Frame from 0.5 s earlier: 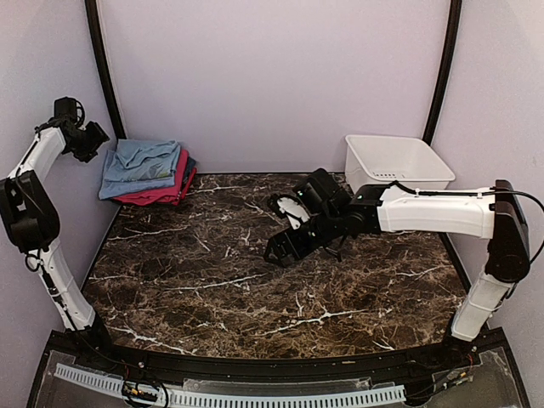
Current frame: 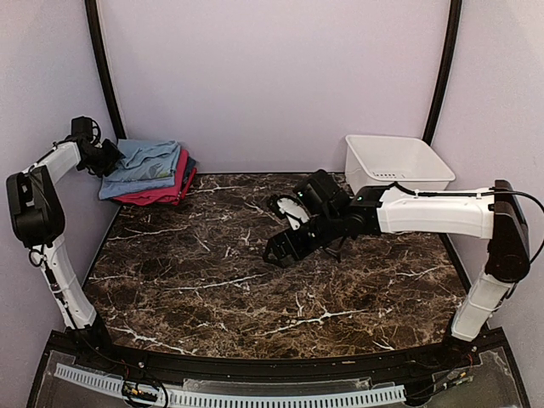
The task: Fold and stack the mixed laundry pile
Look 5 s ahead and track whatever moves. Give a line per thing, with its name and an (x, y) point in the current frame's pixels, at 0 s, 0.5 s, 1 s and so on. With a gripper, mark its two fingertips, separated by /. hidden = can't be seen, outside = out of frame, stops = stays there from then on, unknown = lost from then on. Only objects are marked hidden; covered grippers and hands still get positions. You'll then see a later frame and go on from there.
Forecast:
robot's left gripper: (118, 167)/(125, 157) (124, 169)/(129, 161) (129, 157)/(130, 156) (129, 144)/(130, 143) (128, 144)/(129, 141) (111, 128)/(122, 118) (121, 128)/(136, 126) (124, 133)/(131, 133) (125, 146)/(130, 147) (113, 151)/(128, 149) (115, 103)/(142, 101)
robot's right gripper: (265, 259)/(290, 244) (265, 260)/(291, 245) (265, 260)/(291, 246) (267, 267)/(293, 252) (267, 270)/(293, 256) (267, 270)/(293, 256) (266, 271)/(291, 256) (265, 272)/(290, 258) (265, 275)/(290, 261) (264, 278)/(289, 264) (276, 261)/(303, 246)

